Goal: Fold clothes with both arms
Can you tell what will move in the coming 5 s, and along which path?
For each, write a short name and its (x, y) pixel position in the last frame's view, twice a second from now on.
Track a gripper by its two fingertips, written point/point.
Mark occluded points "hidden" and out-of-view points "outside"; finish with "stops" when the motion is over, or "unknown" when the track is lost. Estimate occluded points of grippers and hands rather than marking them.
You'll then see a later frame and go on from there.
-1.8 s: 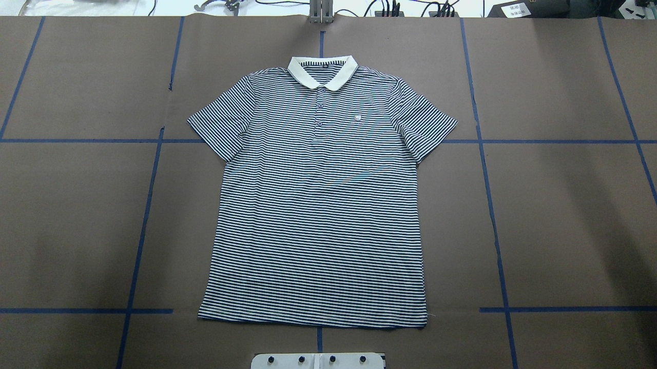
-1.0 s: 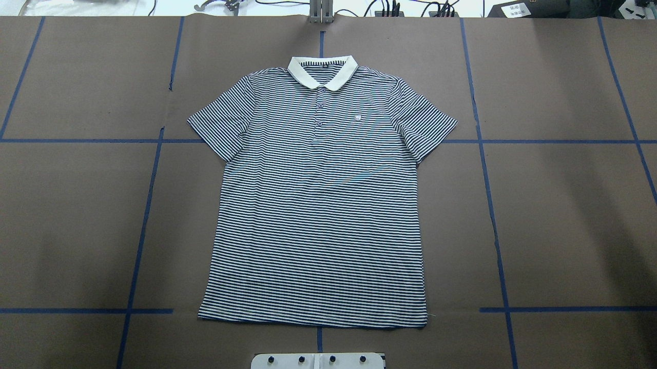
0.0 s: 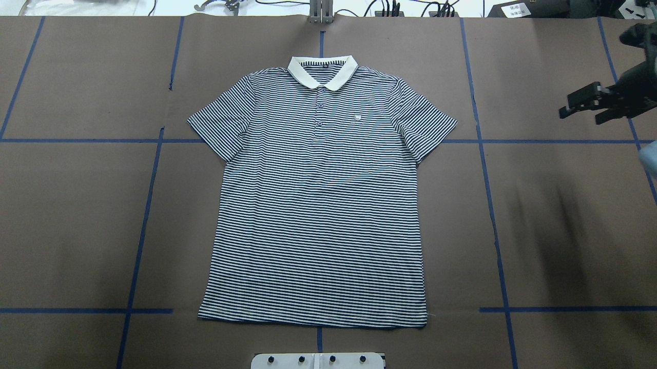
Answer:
robot's right gripper: (558, 116)/(592, 121) (471, 119)/(501, 128) (451, 119)/(473, 126) (447, 116)/(467, 122) (446, 117)/(463, 121) (447, 119)/(458, 122) (440, 114)/(440, 114) (394, 109)/(394, 109) (373, 104)/(373, 104) (369, 100)/(374, 102) (366, 93)/(392, 105)

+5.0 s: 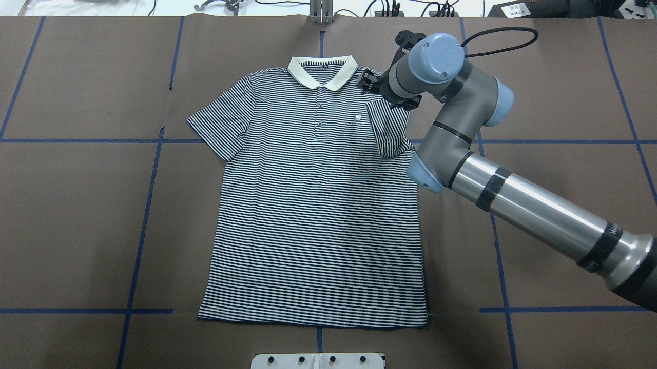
robot's left gripper: outside (42, 130)/(71, 133) (145, 123)/(178, 122) (171, 120)/(202, 120) (181, 124)/(209, 125) (188, 125)/(205, 126) (200, 119)/(201, 119) (230, 115)/(231, 115) (255, 108)/(256, 108) (256, 116)/(273, 114) (236, 151)/(267, 146)
robot's right gripper: (366, 93)/(391, 105) (404, 106)/(435, 122) (422, 114)/(452, 130) (425, 115)/(455, 131) (425, 115)/(456, 131) (426, 115)/(457, 132) (428, 115)/(459, 132) (428, 116)/(459, 132) (430, 117)/(461, 134) (429, 117)/(460, 133) (405, 144)/(435, 165)

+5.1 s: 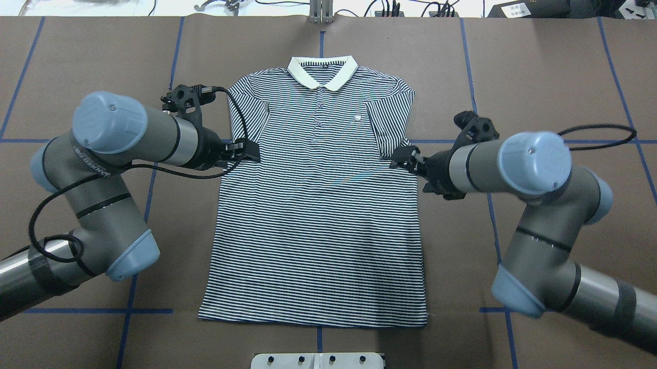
robot's left gripper: (229, 162)/(259, 157) (217, 177)/(248, 172) (216, 178)/(247, 173) (216, 178)/(247, 172) (216, 177)/(247, 172) (216, 176)/(248, 167) (213, 234)/(248, 224) (206, 295)/(241, 285) (192, 304)/(224, 295) (189, 309)/(217, 301) (204, 307)/(205, 307)
robot's right gripper: (393, 167)/(424, 188) (384, 254)/(418, 275) (398, 287)/(426, 305) (404, 303)/(428, 318) (417, 317)/(418, 318) (417, 320)/(418, 321) (421, 314)/(421, 314) stops

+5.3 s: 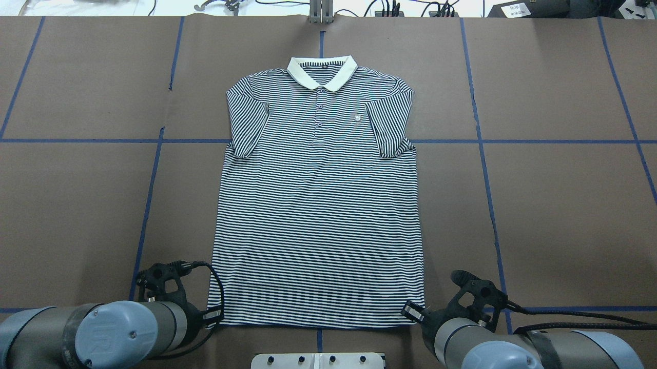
striped polo shirt: (318, 200) (317, 221) (316, 194) (314, 171) (312, 156) stops
robot's left gripper: (207, 318)/(208, 318) (207, 361)/(208, 361) (217, 264)/(218, 264) (213, 171)/(213, 171) (209, 130)/(209, 130) (210, 120)/(210, 120) (201, 123)/(217, 118) (178, 137)/(198, 131) (178, 145)/(200, 138) (178, 151)/(199, 144) (176, 152)/(198, 145)
robot's right gripper: (421, 314)/(422, 314) (442, 325)/(443, 325) (428, 256)/(428, 256) (408, 164)/(409, 164) (401, 115)/(401, 115) (402, 103)/(403, 103) (389, 97)/(405, 105) (399, 149)/(423, 164) (401, 184)/(424, 200) (403, 187)/(424, 202) (408, 188)/(422, 198)

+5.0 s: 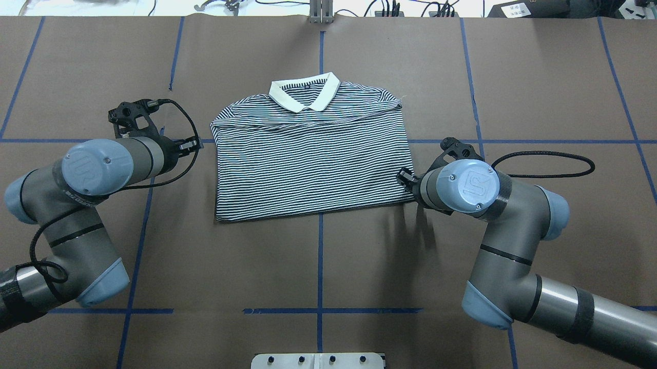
striped polo shirt: (311, 152) (313, 153) (329, 176) (364, 234) (379, 266) stops
robot's left gripper: (176, 152)/(198, 145) (171, 155)/(193, 149) (171, 158)/(192, 151) (180, 163)/(200, 156) (208, 181)/(227, 173) (236, 244)/(258, 234) (240, 277)/(263, 267) (245, 279)/(264, 272) (247, 278)/(260, 273) (253, 273)/(253, 273) (249, 262)/(250, 262)
robot's right gripper: (408, 187)/(422, 198) (417, 193)/(417, 193) (430, 235)/(430, 235) (455, 350)/(455, 350) outside (418, 320)/(466, 339) (410, 240)/(452, 264) (410, 233)/(451, 256) stops

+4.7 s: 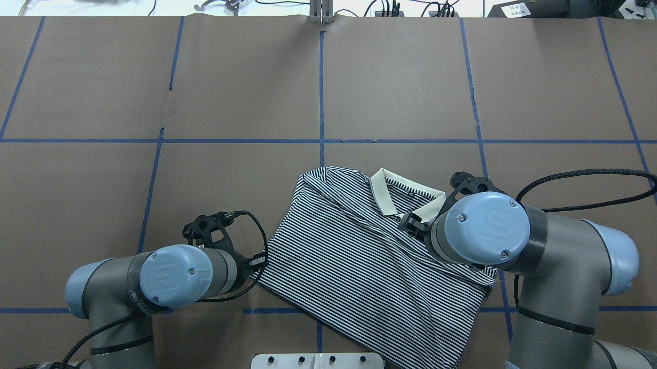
striped polo shirt: (377, 266) (377, 266) (377, 266) (377, 266) (377, 266) (376, 266) (359, 255) (335, 233) (323, 213) (311, 192) (309, 190)
robot's left gripper: (252, 268)/(252, 268) (249, 261)/(250, 261) (243, 270)/(259, 263) (244, 274)/(266, 266) (247, 273)/(263, 267) (254, 269)/(255, 269) (235, 224)/(236, 224) (247, 136)/(248, 136) (243, 97)/(247, 96) (215, 116)/(229, 112) (215, 144)/(228, 140)
robot's right gripper: (414, 233)/(454, 256) (413, 233)/(454, 256) (414, 232)/(454, 255) (414, 232)/(454, 255) (414, 232)/(455, 255) (414, 232)/(455, 255) (413, 231)/(453, 254) (403, 227)/(441, 252) (395, 223)/(432, 250) (372, 220)/(409, 243) (344, 243)/(384, 251)

